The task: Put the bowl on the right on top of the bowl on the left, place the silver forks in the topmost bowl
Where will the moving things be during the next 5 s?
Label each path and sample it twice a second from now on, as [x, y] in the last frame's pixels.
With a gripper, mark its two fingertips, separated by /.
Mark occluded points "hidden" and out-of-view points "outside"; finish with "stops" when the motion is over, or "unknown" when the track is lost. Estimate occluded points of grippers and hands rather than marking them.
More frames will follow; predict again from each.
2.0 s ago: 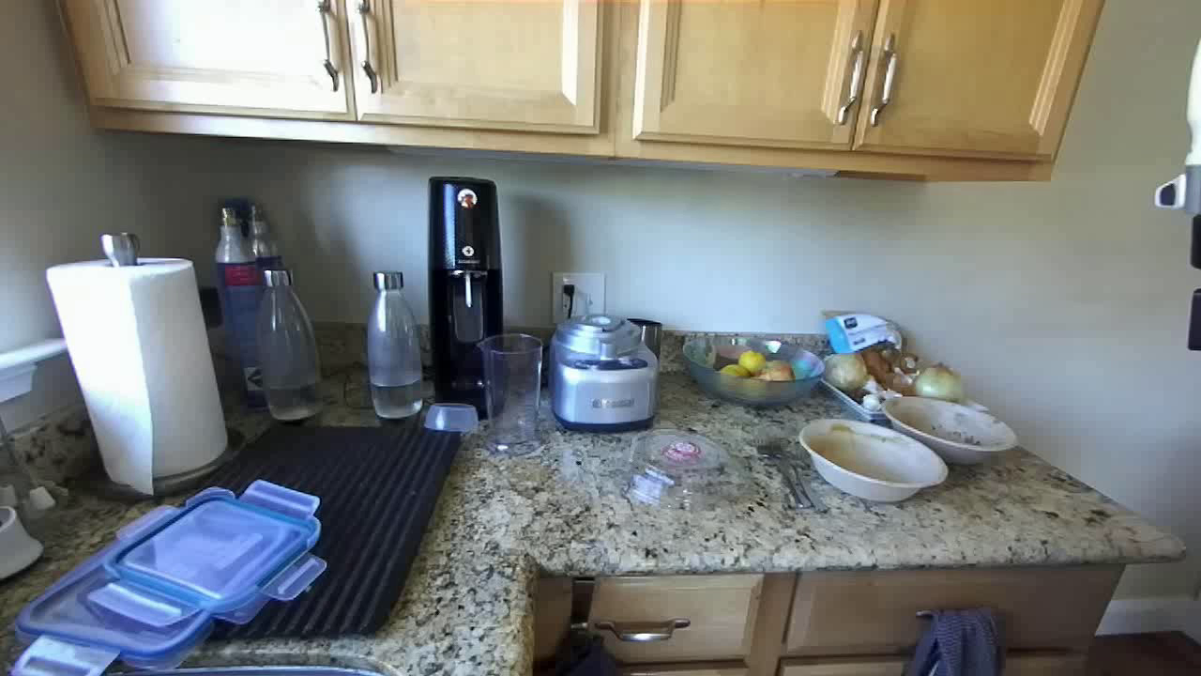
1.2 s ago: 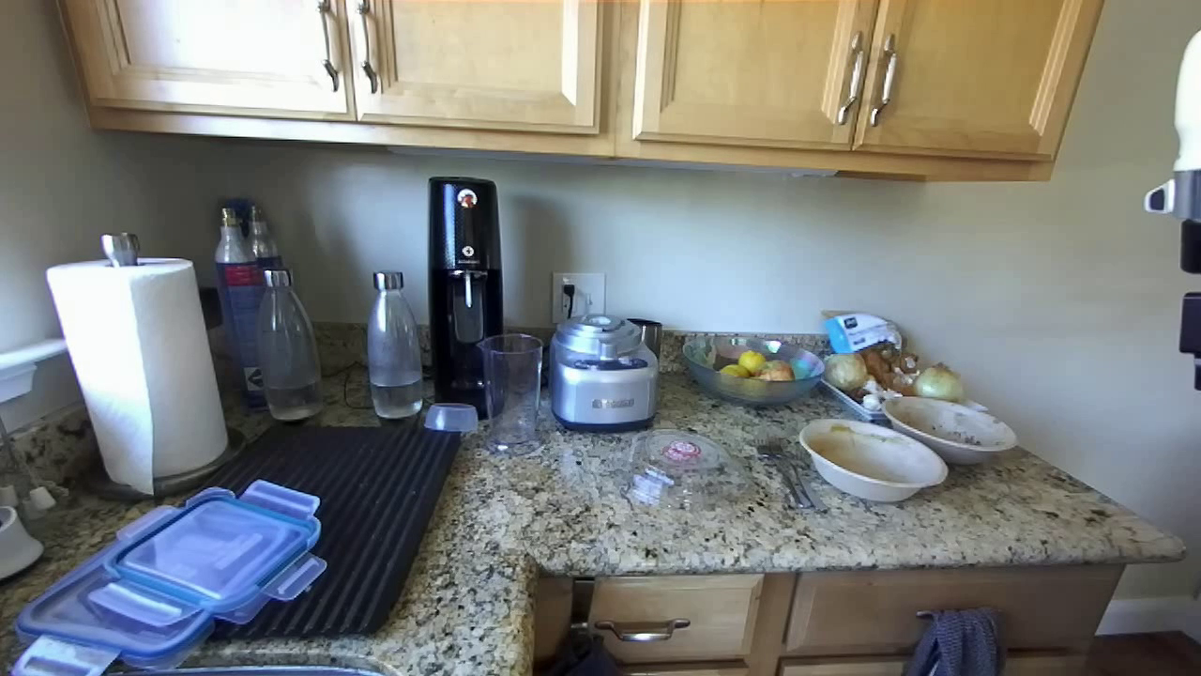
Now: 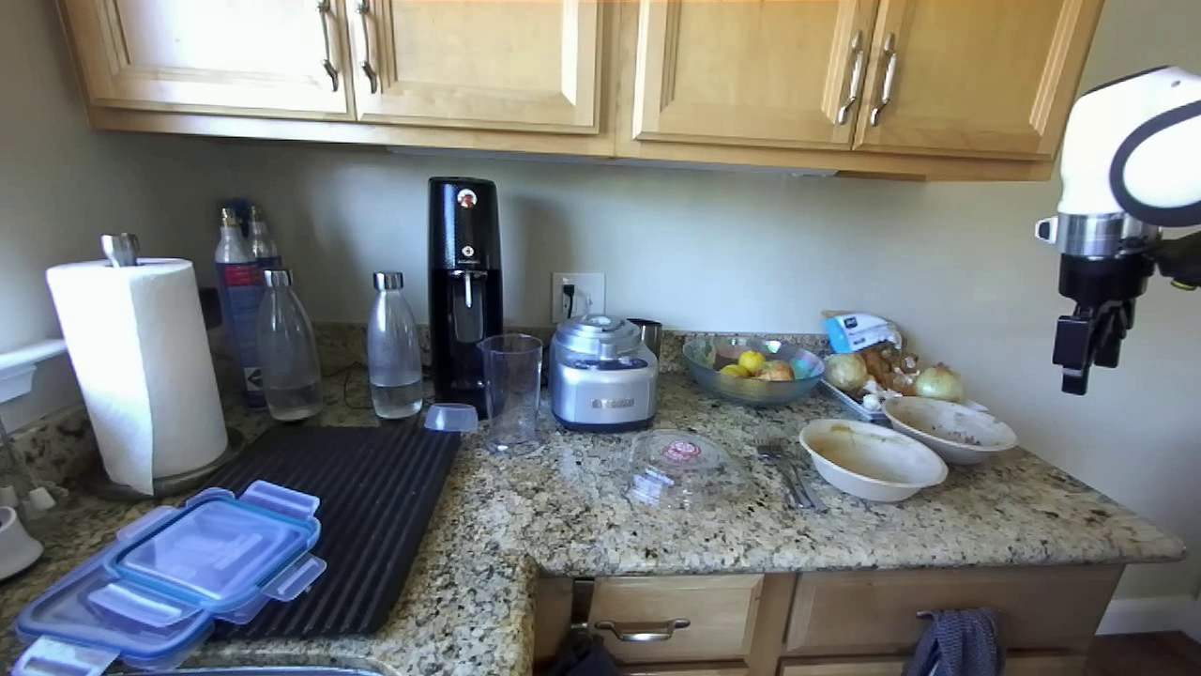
gripper: [1102, 364]/[1074, 390] [1060, 375]/[1043, 406] [1025, 388]/[1017, 422] [1017, 398]/[1011, 433] [1016, 397]/[1011, 433] [995, 402]/[994, 438] [963, 409]/[966, 446] [949, 415]/[953, 451] [948, 429]/[950, 448] [949, 440]/[949, 443] [954, 450]/[955, 454]

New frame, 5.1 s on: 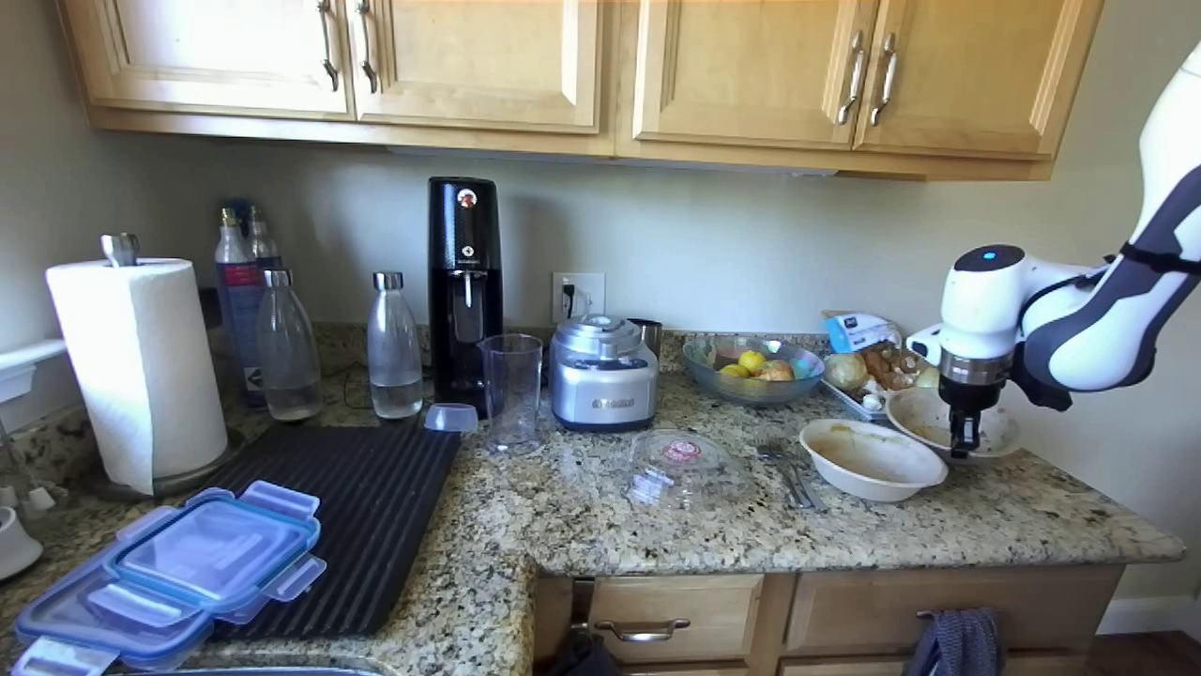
white oval bowl with crumbs: [953, 424] [959, 431] [957, 414] [939, 393] [907, 391] [897, 412] [899, 434] [891, 441] [883, 447] stops
gripper: [956, 452]/[957, 455] [965, 446]/[966, 449] [964, 401]/[964, 404] [947, 387]/[946, 390] [915, 382]/[915, 386] [902, 404]/[902, 408] [916, 430]/[916, 434] [907, 434]/[907, 439] [899, 436]/[900, 447] [896, 418]/[898, 456] [893, 413]/[895, 454]

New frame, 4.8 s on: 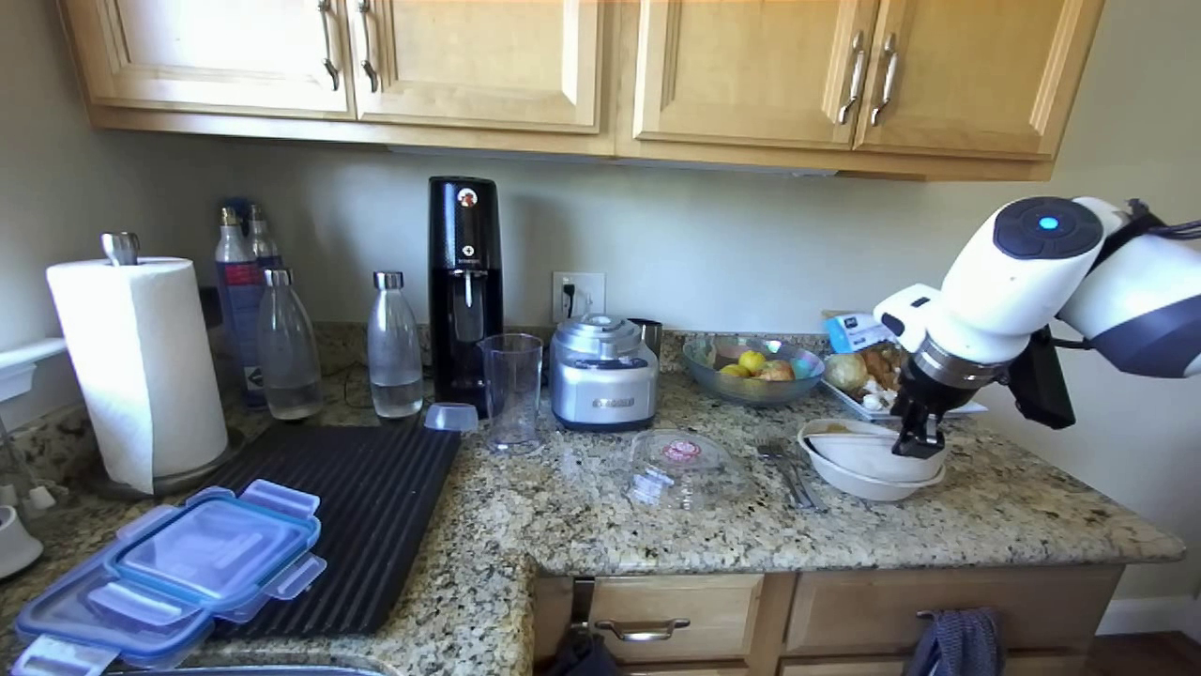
white oval bowl with crumbs: [878, 451] [876, 449] [886, 432] [892, 427] [887, 428] [880, 431] [875, 432] [888, 430] stops
gripper: [895, 417]/[897, 452] [888, 426]/[889, 454] [889, 434]/[889, 437] [890, 428]/[890, 431] [885, 426]/[884, 429] [872, 439]/[871, 442] [867, 441]/[866, 444] [885, 442]/[884, 444] [879, 444]/[879, 446] [883, 436]/[879, 457] [887, 413]/[879, 459]

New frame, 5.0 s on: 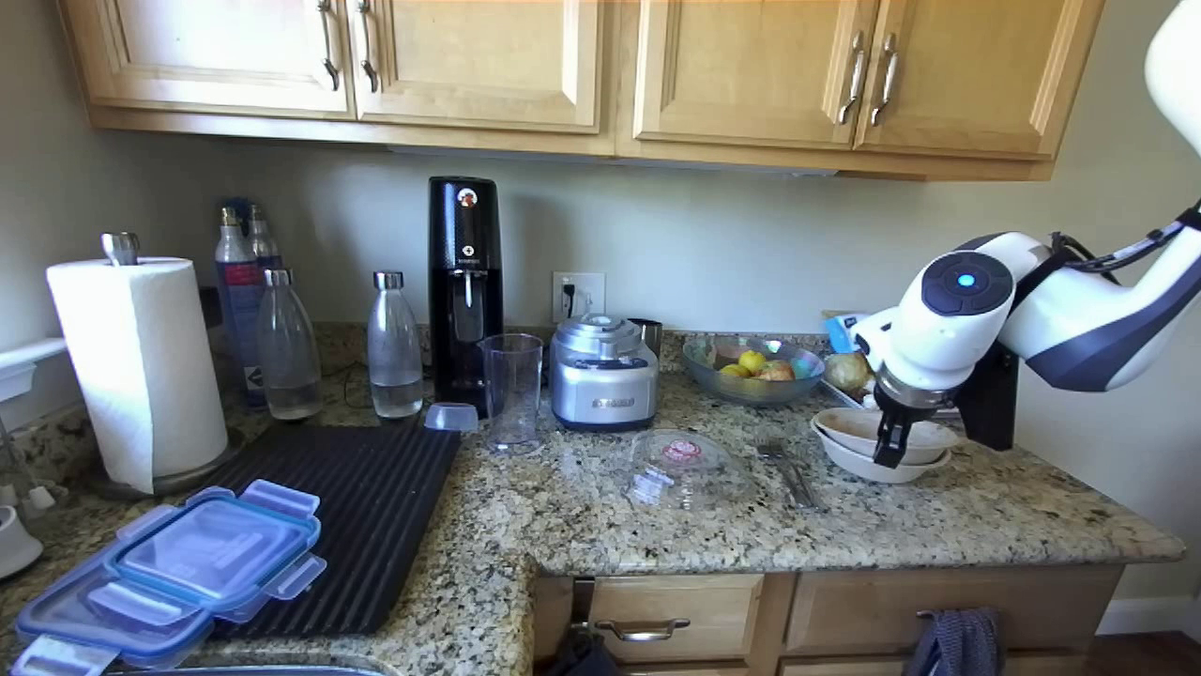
gripper: [887, 413]/[879, 459] [879, 391]/[868, 439] [862, 407]/[848, 447] [839, 403]/[824, 439] [836, 408]/[819, 442] [815, 426]/[780, 447] [813, 439]/[768, 451] [805, 445]/[759, 456] [798, 457]/[756, 464] [793, 471]/[755, 475] [788, 474]/[753, 477]

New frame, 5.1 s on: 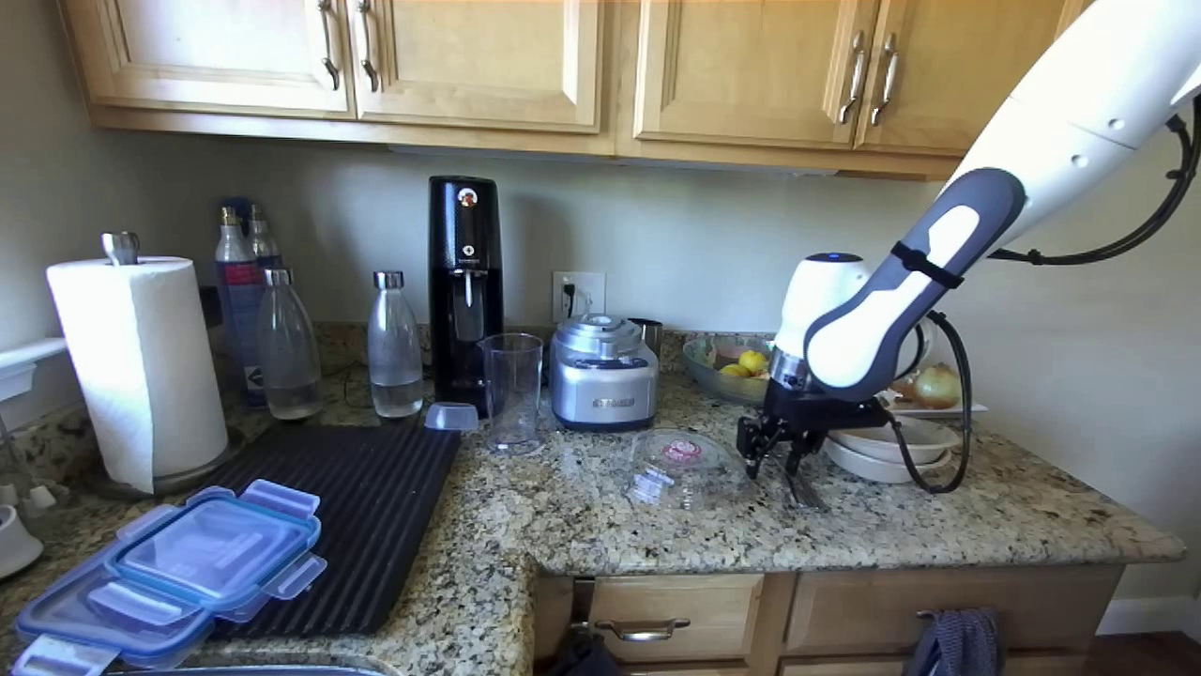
silver fork: [781, 473] [781, 473] [781, 473] [781, 471] [781, 471] [782, 470] [772, 464] [770, 434] [805, 407] [855, 385] [865, 381]
gripper: [788, 473]/[753, 476] [791, 475]/[757, 479] [787, 471]/[757, 474] [783, 469]/[766, 471] [786, 468]/[768, 470] [779, 468]/[776, 468] [766, 462]/[763, 462] [759, 427]/[756, 428] [786, 394]/[782, 394] [853, 378]/[850, 379] [861, 378]/[857, 379]

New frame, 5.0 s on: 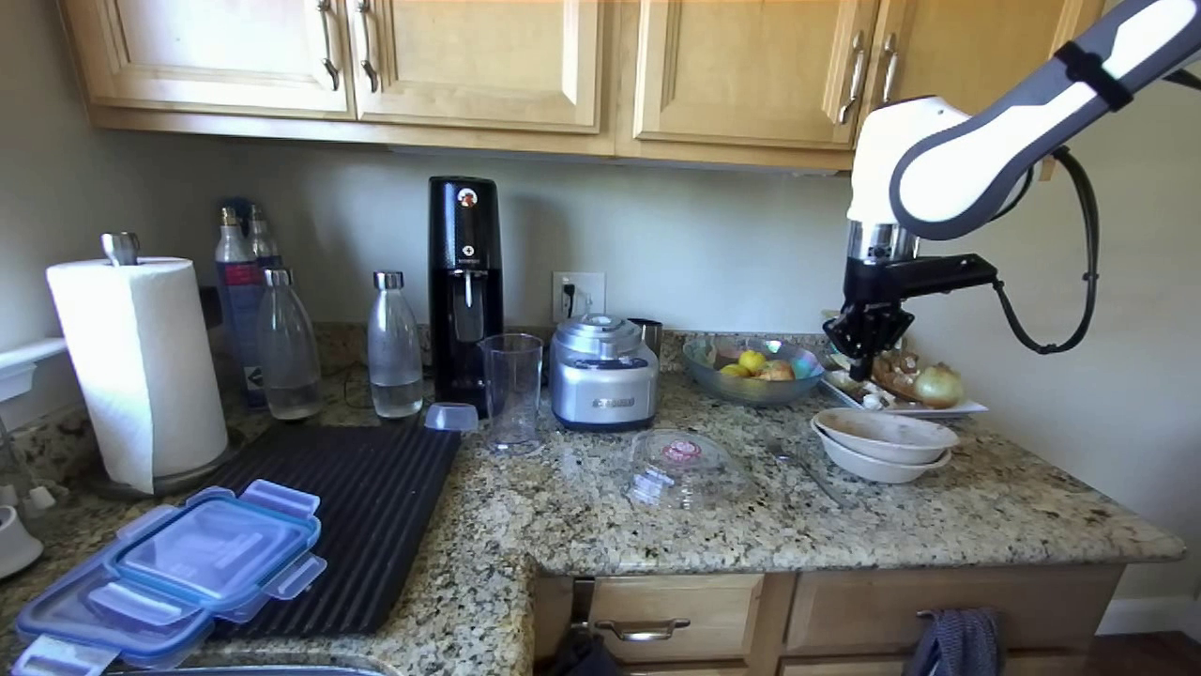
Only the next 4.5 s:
silver fork: [865, 381] [876, 394] [893, 412] [889, 424] [886, 429] stops
gripper: [861, 378]/[857, 379] [870, 390]/[866, 390] [892, 414]/[889, 415] [896, 429]/[892, 430] [892, 438]/[888, 438] [897, 428]/[874, 433] [893, 393]/[846, 403] [854, 380]/[804, 389] [827, 411]/[779, 421] [824, 449]/[779, 460]

